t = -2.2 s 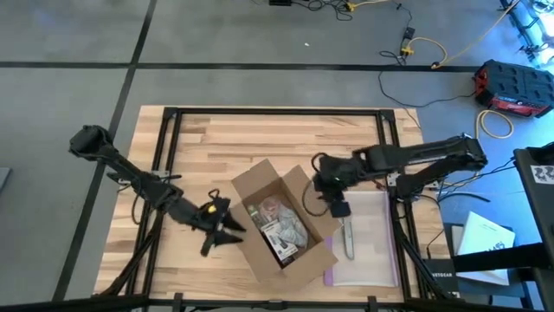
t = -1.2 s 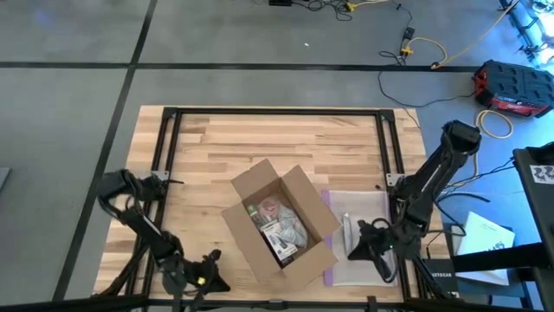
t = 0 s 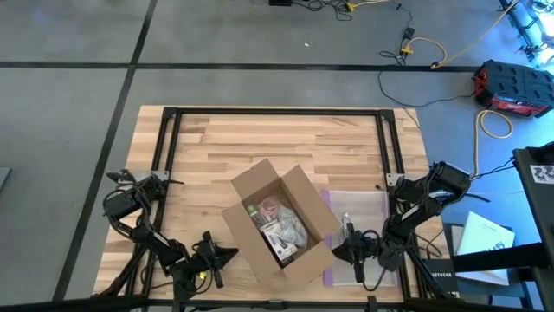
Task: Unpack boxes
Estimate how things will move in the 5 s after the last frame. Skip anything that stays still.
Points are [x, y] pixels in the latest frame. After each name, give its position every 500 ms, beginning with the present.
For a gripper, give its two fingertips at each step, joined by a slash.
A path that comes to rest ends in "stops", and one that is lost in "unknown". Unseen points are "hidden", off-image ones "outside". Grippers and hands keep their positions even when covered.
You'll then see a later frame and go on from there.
open cardboard box: [280, 225] [270, 219] [247, 201] [248, 180] [247, 167] [244, 166] [241, 167] [238, 169] [237, 162] [239, 153] [239, 153]
clear plastic bag with pink and gray contents: [285, 220] [276, 215] [254, 200] [257, 183] [255, 172] [253, 171] [250, 173] [247, 174] [247, 168] [248, 159] [248, 159]
small white printed package: [280, 241] [272, 235] [252, 220] [249, 201] [248, 188] [246, 187] [241, 188] [236, 189] [235, 181] [235, 171] [235, 171]
small green-capped bottle: [257, 217] [248, 213] [226, 202] [230, 177] [230, 166] [228, 164] [226, 163] [225, 162] [226, 155] [229, 145] [229, 145]
robot's left gripper: [239, 251]/[239, 251] [234, 253]/[234, 253] [233, 238]/[233, 238] [229, 192]/[229, 192] [222, 165]/[222, 165] [225, 193]/[225, 193] [221, 220]/[221, 220] [231, 227]/[231, 227] [236, 194]/[236, 194] [246, 212]/[246, 212] [248, 233]/[249, 243]
robot's right gripper: [327, 254]/[327, 254] [307, 240]/[307, 240] [282, 222]/[282, 222] [276, 215]/[276, 215] [274, 195]/[274, 195] [281, 195]/[281, 195] [286, 184]/[286, 184] [266, 197]/[266, 197] [270, 195]/[270, 195] [299, 200]/[299, 200] [335, 220]/[342, 214]

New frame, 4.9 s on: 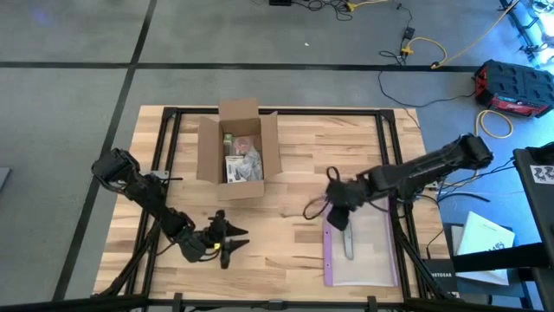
gray utility knife: [348, 237] [348, 237] [348, 237] [348, 237] hidden [338, 147] stops
robot's left gripper: [249, 233]/[250, 240] [246, 225]/[250, 243] [246, 223]/[251, 240] [245, 223]/[251, 240] [248, 216]/[254, 233] [247, 216]/[254, 233] [245, 217]/[253, 231] [245, 216]/[253, 231] [246, 207]/[256, 220] [248, 209]/[257, 223] [247, 210]/[255, 224]
robot's right gripper: [330, 215]/[333, 209] [339, 226]/[353, 221] [336, 230]/[351, 226] [342, 229]/[348, 227] [342, 198]/[348, 195] [326, 144]/[331, 141] [334, 141]/[341, 137] [343, 150]/[352, 143] [356, 190]/[366, 186] [360, 198]/[365, 190] [357, 203]/[362, 195]

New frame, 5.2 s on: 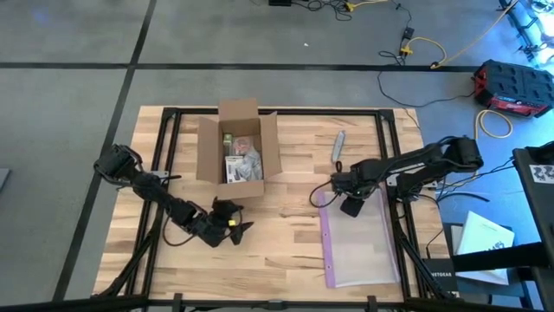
translucent zip pouch with purple trim: [357, 238] [346, 240] [344, 241] [343, 241] [343, 240] [342, 241] [332, 247] [317, 245] stops
robot's left gripper: [245, 208]/[254, 222] [255, 203]/[263, 218] [258, 201]/[266, 216] [257, 206]/[264, 221] [257, 207]/[264, 222] [259, 204]/[266, 219] [268, 199]/[276, 213] [272, 196]/[279, 210] [276, 208]/[279, 223] [270, 211]/[275, 227] [273, 216]/[275, 231]
robot's right gripper: [356, 202]/[359, 197] [324, 197]/[324, 197] [327, 197]/[328, 196] [338, 199]/[351, 189] [336, 199]/[350, 190] [334, 197]/[335, 197] [316, 207]/[316, 207] [296, 212]/[296, 212] stops

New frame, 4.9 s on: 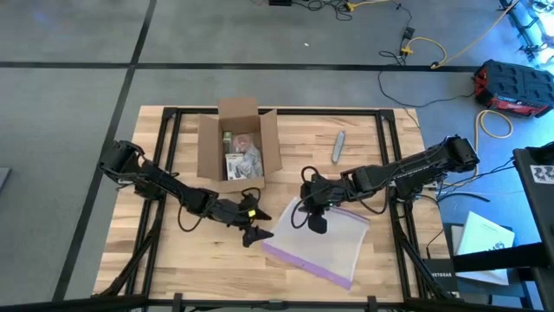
translucent zip pouch with purple trim: [318, 243] [307, 243] [303, 245] [304, 248] [300, 257] [296, 264] stops
robot's left gripper: [272, 219]/[274, 234] [277, 203]/[281, 216] [278, 209]/[279, 222] [276, 221]/[276, 221] [271, 237]/[271, 237] stops
robot's right gripper: [299, 210]/[299, 210] [290, 213]/[290, 213] [292, 214]/[292, 212] [293, 215]/[293, 206] [316, 203]/[317, 195] [323, 225]/[321, 219] [309, 229]/[308, 221] [309, 236]/[307, 228] [304, 227]/[303, 219] [305, 220]/[304, 212] [303, 226]/[301, 217]

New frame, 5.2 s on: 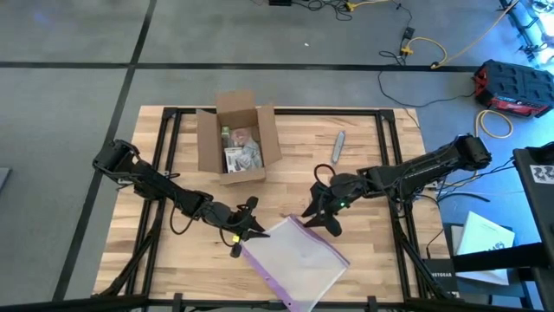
open cardboard box: [238, 143] [238, 143] [238, 143] [238, 143] [238, 143] [238, 143] [237, 142] [238, 143] [238, 143] [238, 150] [239, 161]
translucent zip pouch with purple trim: [295, 263] [295, 263] [295, 265] [303, 259] [320, 228] [332, 197] [333, 176] [338, 182] [338, 187] [338, 190] [338, 192]
clear plastic bag with pink and gray contents: [247, 151] [247, 151] [247, 151] [247, 151] [247, 151] [247, 151] [246, 150] [246, 151] [247, 151] [247, 159] [248, 169]
robot's left gripper: [270, 236]/[270, 236] [270, 235]/[270, 235] [270, 235]/[270, 235] [271, 234]/[271, 234] [277, 223]/[277, 223] [279, 217]/[279, 217] [272, 203]/[272, 203] [264, 160]/[264, 160] [249, 145]/[249, 145] [244, 174]/[244, 174] [249, 217]/[249, 217]
robot's right gripper: [304, 226]/[302, 218] [305, 240]/[303, 231] [313, 250]/[311, 247] [310, 239]/[310, 239] [324, 205]/[324, 205] [333, 173]/[333, 173] [343, 159]/[343, 159] [343, 165]/[343, 165] [340, 168]/[340, 168] [338, 172]/[338, 172] [338, 172]/[338, 172]

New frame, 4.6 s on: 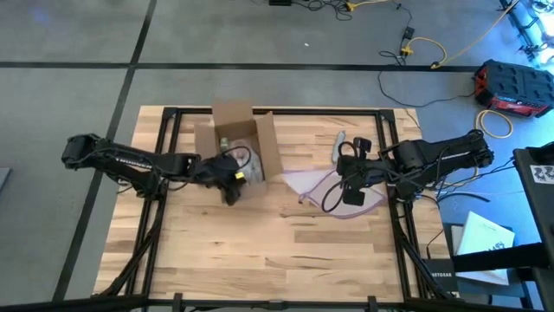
open cardboard box: [238, 153] [240, 163] [241, 167] [241, 167] [241, 167] [241, 165] [243, 166] [245, 167] stops
clear plastic bag with pink and gray contents: [247, 162] [249, 172] [249, 176] [249, 176] [249, 176] [249, 174] [251, 172] [253, 170] [250, 162] [249, 175] [252, 183]
small green-capped bottle: [225, 148] hidden hidden hidden hidden hidden hidden hidden hidden [240, 157] [241, 159]
robot's left gripper: [247, 182]/[247, 182] [253, 210]/[253, 210] [249, 151]/[252, 160] [251, 157]/[256, 170] [251, 156]/[257, 167] [248, 159]/[254, 170] [253, 168]/[255, 173] [258, 167]/[258, 167] [249, 153]/[249, 153] [246, 159]/[246, 159] [238, 189]/[238, 189]

